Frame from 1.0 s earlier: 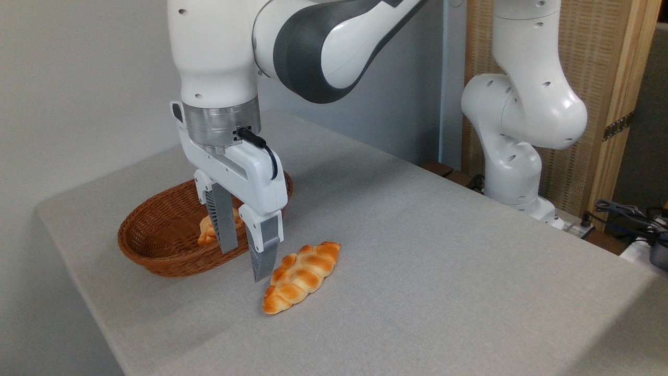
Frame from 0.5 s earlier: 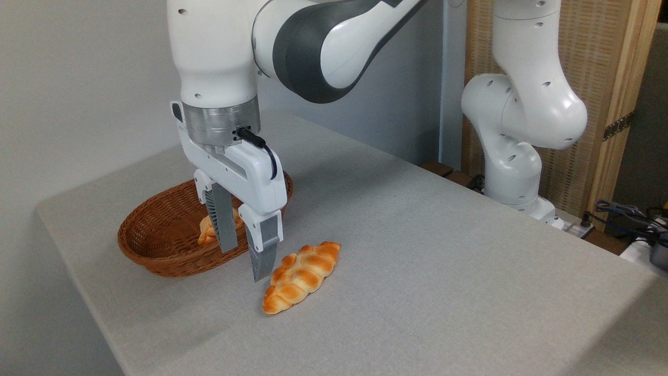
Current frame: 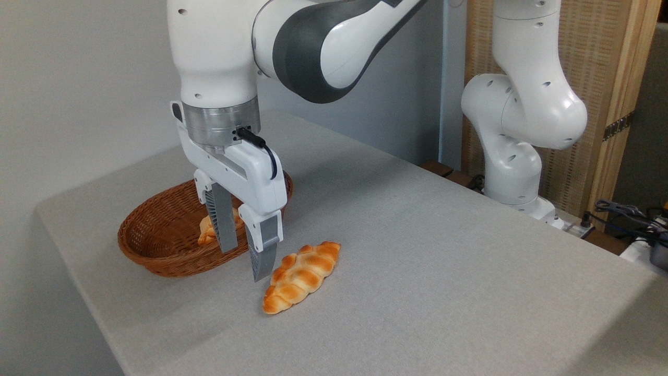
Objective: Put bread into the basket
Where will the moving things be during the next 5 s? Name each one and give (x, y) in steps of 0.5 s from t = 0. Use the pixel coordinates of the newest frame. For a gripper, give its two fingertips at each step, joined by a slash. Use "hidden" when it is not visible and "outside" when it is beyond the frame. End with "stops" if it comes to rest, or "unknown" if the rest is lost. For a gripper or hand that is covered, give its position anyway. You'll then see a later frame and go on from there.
golden braided bread: (302, 276) (302, 276) (302, 276) (302, 276) (302, 276) (301, 276) (301, 276) (301, 276) (288, 268) (253, 236) (222, 208)
robot gripper: (230, 250)/(262, 279) (231, 249)/(263, 278) (263, 258)/(295, 285) (277, 261)/(307, 287) (277, 262)/(307, 288) (281, 265)/(310, 289) (284, 268)/(310, 289) (286, 270)/(306, 287) (274, 260)/(293, 276) (240, 227)/(260, 242) (211, 198)/(232, 215)

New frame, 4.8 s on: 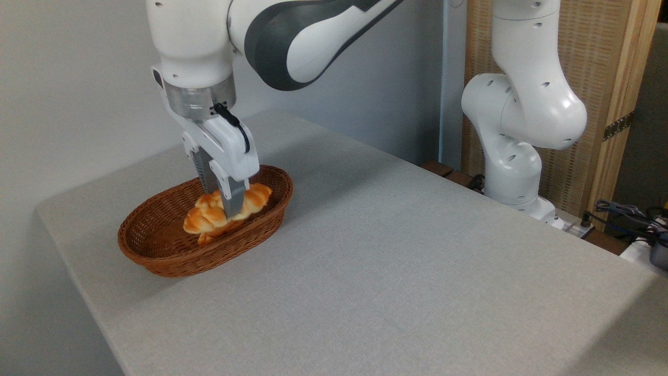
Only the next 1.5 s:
golden braided bread: (225, 209) (218, 208) (210, 206) (206, 206)
robot gripper: (214, 201)/(234, 215) (206, 193)/(229, 214) (197, 186)/(224, 212) (192, 182)/(221, 211)

